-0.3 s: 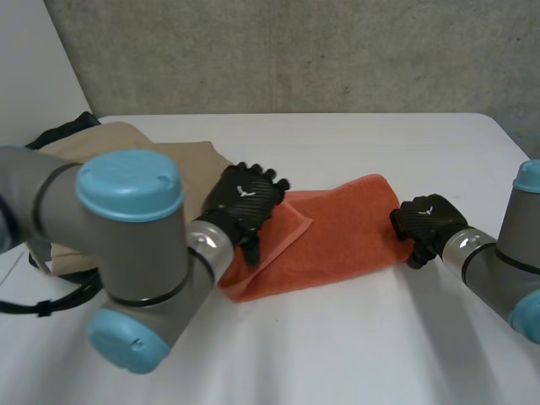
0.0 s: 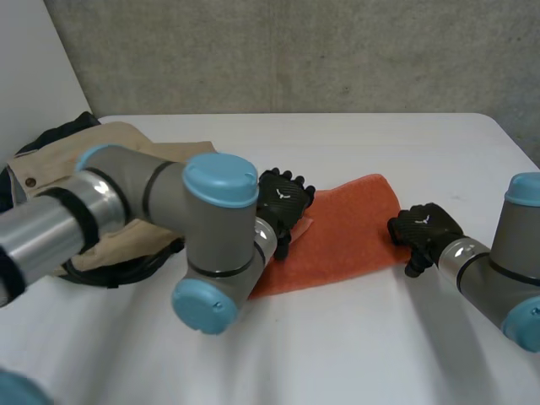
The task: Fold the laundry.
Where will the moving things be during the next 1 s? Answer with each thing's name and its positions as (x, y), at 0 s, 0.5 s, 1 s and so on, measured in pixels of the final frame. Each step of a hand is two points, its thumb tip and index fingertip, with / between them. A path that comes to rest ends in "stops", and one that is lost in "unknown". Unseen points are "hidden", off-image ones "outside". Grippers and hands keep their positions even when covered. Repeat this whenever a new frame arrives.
left black-gloved robot hand: (281, 256)/(311, 191) (149, 220)/(162, 165) (274, 241)/(300, 181)

